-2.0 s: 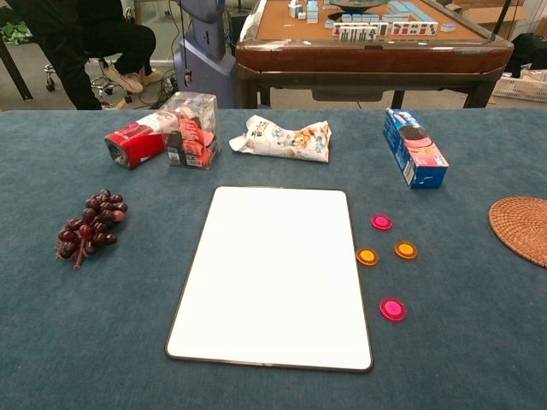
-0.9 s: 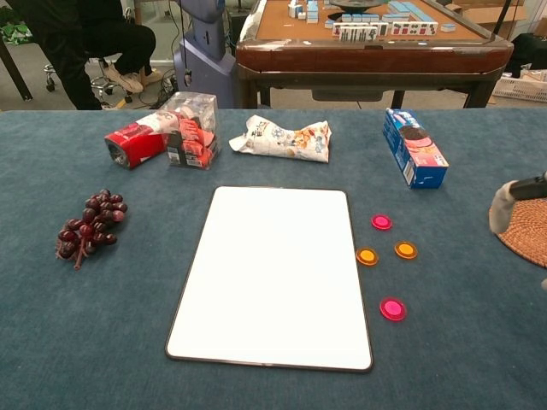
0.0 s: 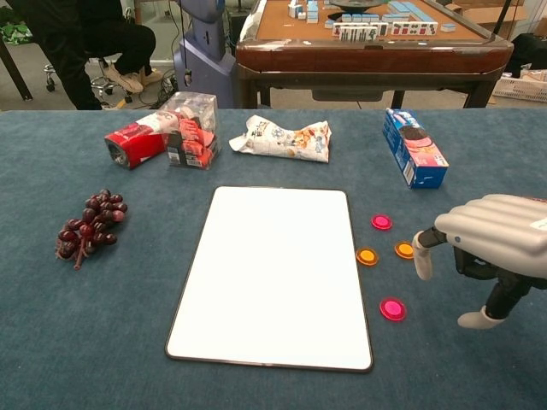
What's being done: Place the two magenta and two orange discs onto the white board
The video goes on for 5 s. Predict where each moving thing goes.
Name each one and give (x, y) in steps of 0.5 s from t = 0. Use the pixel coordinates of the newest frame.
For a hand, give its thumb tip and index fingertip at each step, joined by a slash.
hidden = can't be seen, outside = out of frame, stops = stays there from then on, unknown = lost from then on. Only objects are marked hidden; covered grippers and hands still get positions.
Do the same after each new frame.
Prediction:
magenta disc: (392, 309) (392, 309) (392, 309) (392, 309) (392, 309) (379, 300) (342, 288) (319, 301) stops
grey robot hand: (461, 321)/(426, 278) (438, 327)/(405, 286) (417, 329)/(389, 291) (407, 326)/(386, 293) (402, 324)/(386, 294) (387, 314)/(374, 286) (352, 300)/(332, 266) (340, 284)/(308, 243) (361, 226)/(337, 191) (379, 213)/(360, 183) (386, 221)/(370, 194)

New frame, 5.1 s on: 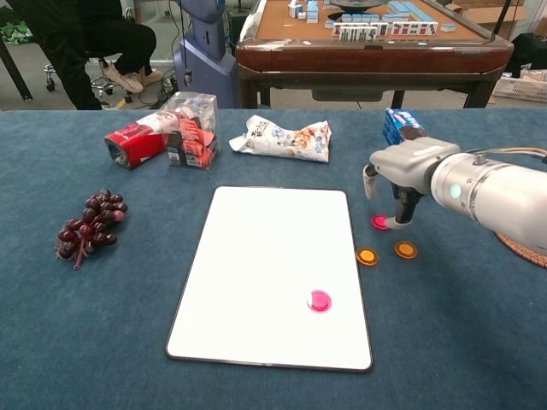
magenta disc: (381, 222) (381, 222) (381, 222) (381, 222) (381, 223) (378, 222) (360, 222) (313, 258) (291, 281) (286, 298) (285, 306)
grey robot hand: (387, 223)/(372, 197) (388, 228)/(375, 206) (387, 230)/(377, 211) (388, 232)/(378, 214) (388, 233)/(378, 215) (384, 232)/(375, 214) (367, 234)/(355, 214) (323, 271)/(307, 248) (300, 294)/(284, 271) (300, 302)/(271, 269) (328, 275)/(296, 237)

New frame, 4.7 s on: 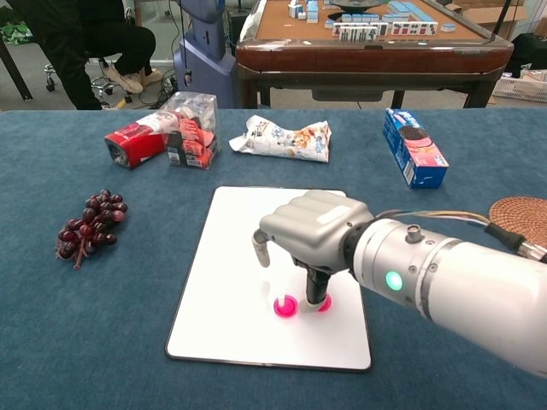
orange disc: hidden (367, 256) (367, 256) (367, 256) (367, 256) (367, 256) (367, 256) (367, 256) (367, 256) (366, 256) (352, 247)
grey robot hand: (302, 306)/(265, 265) (345, 255)/(316, 219) (387, 252)/(369, 226) (389, 261)/(372, 232) (387, 269)/(374, 237) (381, 271)/(371, 242) (375, 273)/(365, 244) (370, 270)/(364, 245) (370, 268)/(366, 246) (369, 267)/(366, 246) (356, 258)/(352, 237)

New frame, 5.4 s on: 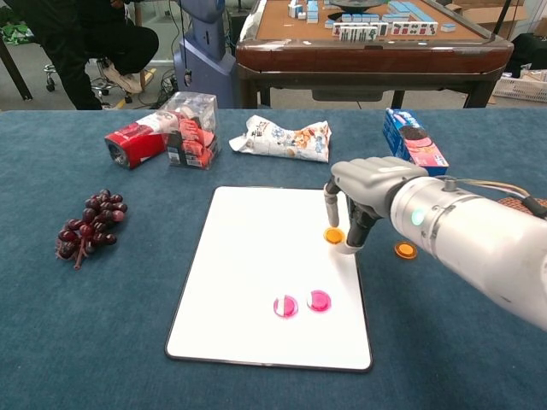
orange disc: (334, 236) (308, 240) (308, 245) stops
orange disc: (406, 250) hidden (406, 250) (406, 250) (406, 250) (406, 250) (406, 250) (406, 250) (406, 250) (401, 250) (375, 240)
grey robot hand: (339, 248)/(334, 225) (312, 246)/(308, 220) (324, 237)/(313, 200) (408, 216)/(393, 184) (438, 247)/(421, 214) (434, 262)/(418, 232) (421, 263)/(406, 236) (416, 264)/(403, 239) (413, 263)/(403, 240) (406, 262)/(398, 240) (380, 252)/(373, 230)

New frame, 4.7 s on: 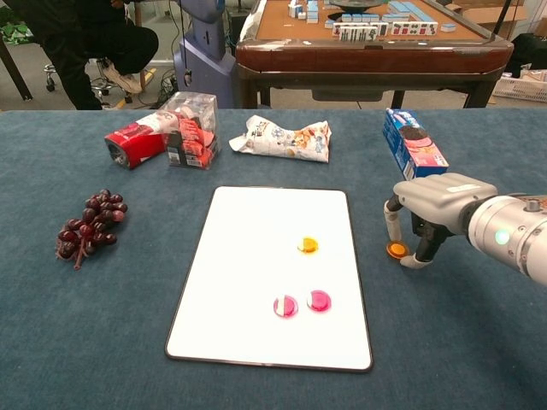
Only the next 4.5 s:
orange disc: (397, 249) (360, 233) (319, 226) (296, 230) (285, 237) (285, 255) stops
grey robot hand: (403, 261)/(396, 240) (365, 246)/(358, 223) (324, 239)/(318, 216) (300, 243)/(296, 220) (291, 250)/(285, 227) (291, 260)/(281, 229) (304, 246)/(290, 209) (429, 205)/(403, 166) outside outside

